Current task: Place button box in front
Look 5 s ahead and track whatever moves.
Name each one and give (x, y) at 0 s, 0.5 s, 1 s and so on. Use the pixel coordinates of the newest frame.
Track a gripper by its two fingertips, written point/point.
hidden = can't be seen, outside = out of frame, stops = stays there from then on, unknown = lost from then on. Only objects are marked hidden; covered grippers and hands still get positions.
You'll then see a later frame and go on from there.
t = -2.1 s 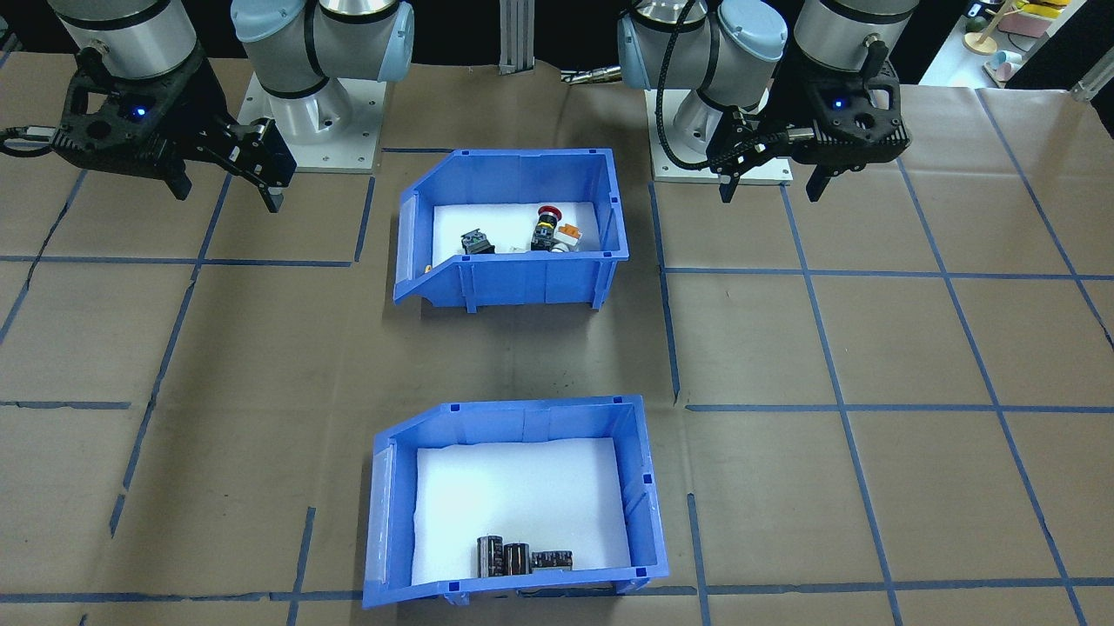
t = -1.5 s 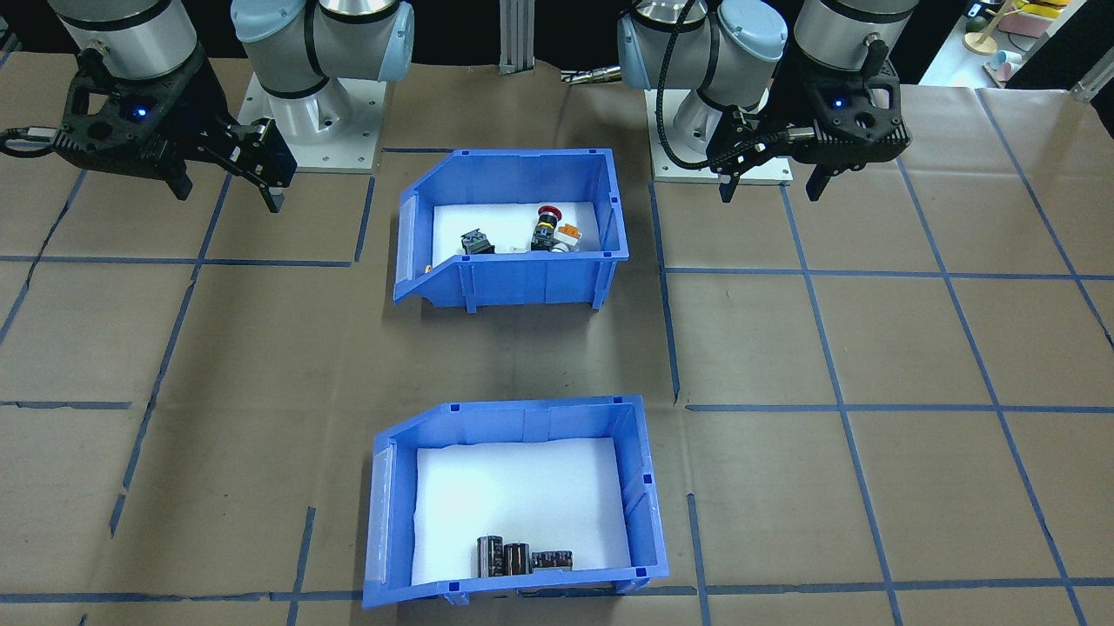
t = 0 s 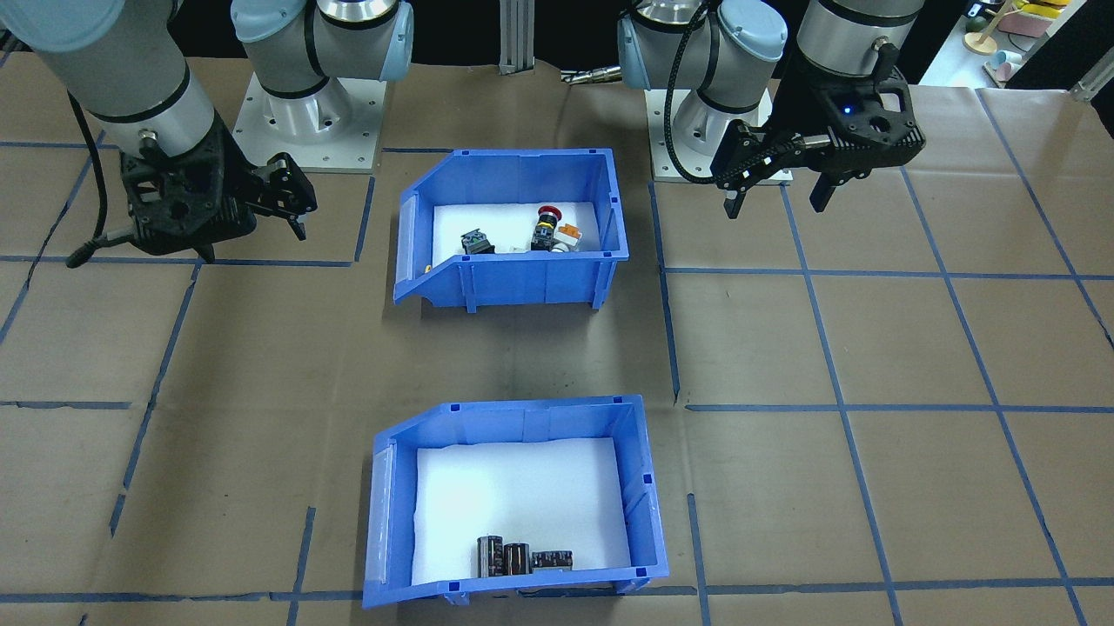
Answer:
blue bin with push buttons: (513, 231) (513, 231) (513, 231) (513, 231) (513, 231) (513, 231) (513, 231) (513, 232) (510, 234) (513, 262) (521, 310)
blue bin with black capacitors: (517, 499) (517, 499) (517, 499) (517, 499) (517, 499) (517, 499) (515, 500) (473, 501) (322, 496) (235, 471) (196, 431)
robot's left gripper: (810, 205)/(732, 212) (746, 166)/(693, 192) (664, 120)/(640, 159) (590, 128)/(581, 165) (560, 125)/(563, 164) (545, 134)/(549, 175) (541, 145)/(543, 185) (543, 166)/(544, 192) (545, 179)/(545, 190) (537, 187)/(537, 187) (543, 201)/(543, 201)
robot's right gripper: (300, 234)/(214, 256) (331, 272)/(261, 325) (407, 298)/(373, 368) (491, 338)/(481, 411) (533, 373)/(531, 445) (549, 385)/(550, 447) (541, 413)/(542, 431) (519, 417)/(519, 426) (378, 411)/(378, 420) (238, 381)/(236, 389) (168, 340)/(166, 349)

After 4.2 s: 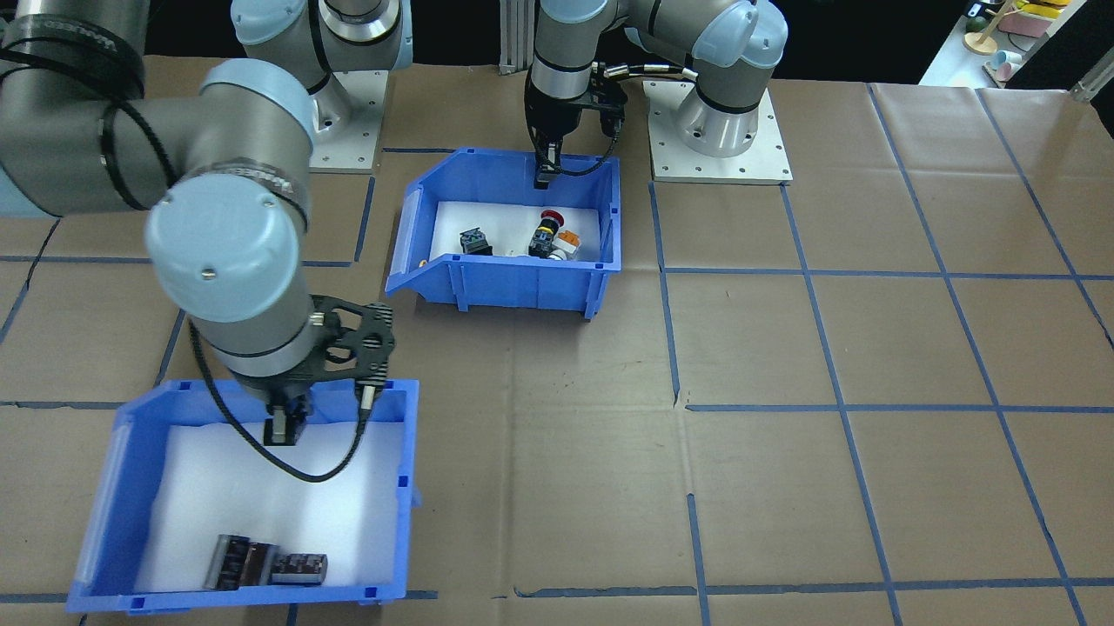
blue bin with push buttons: (508, 235) (516, 283) (524, 330) (532, 378) (506, 438) (477, 499) (469, 493) stops
blue bin with black capacitors: (258, 494) (218, 454) (179, 414) (139, 374) (135, 368) (134, 365) (142, 358) (150, 351) (169, 326) (188, 301) (222, 285)
robot's left gripper: (541, 183)/(541, 188) (534, 188)/(534, 188) (565, 226)/(565, 226) (568, 312)/(568, 312) (533, 411)/(533, 411) (516, 430)/(516, 430) (495, 413)/(495, 413) (496, 409)/(497, 411) (501, 409)/(501, 411) (518, 382)/(526, 427) (570, 317)/(558, 378)
robot's right gripper: (311, 402)/(310, 410) (205, 363)/(203, 372) (165, 323)/(162, 331) (171, 294)/(168, 302) (162, 289)/(160, 297) (162, 289)/(160, 297) (169, 286)/(167, 295) (178, 275)/(176, 283) (199, 252)/(197, 259) (221, 230)/(219, 237) (252, 209)/(250, 216)

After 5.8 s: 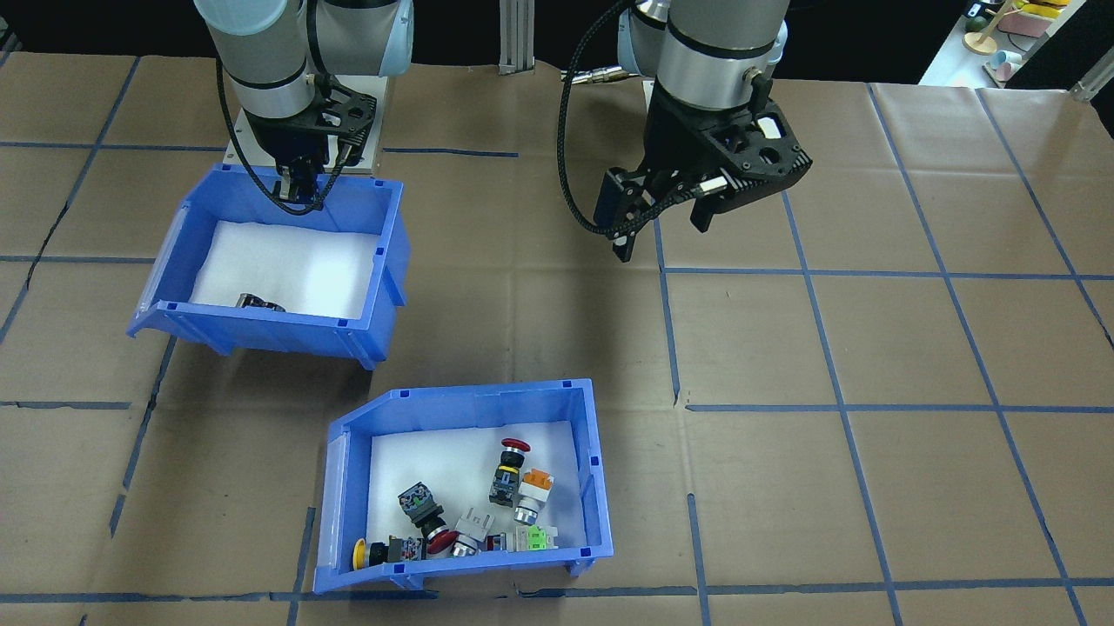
blue bin with black capacitors: (282, 266) (339, 255) (399, 259) (448, 264) stops
robot's left gripper: (695, 227)/(623, 254) (737, 173)/(652, 176) (734, 156)/(652, 151) (750, 154)/(668, 148) (773, 156)/(691, 150) (772, 156)/(690, 150) (763, 151)/(683, 144) (758, 150)/(679, 142) (757, 151)/(679, 143) (760, 151)/(681, 143) (769, 151)/(689, 145)
robot's right gripper: (321, 200)/(318, 207) (376, 191)/(374, 198) (444, 202)/(443, 208) (479, 208)/(479, 214) (481, 203)/(480, 209) (481, 186)/(476, 217) (463, 178)/(448, 220) (420, 177)/(387, 222) (350, 188)/(284, 223) (299, 194)/(209, 200) (286, 222)/(197, 212)

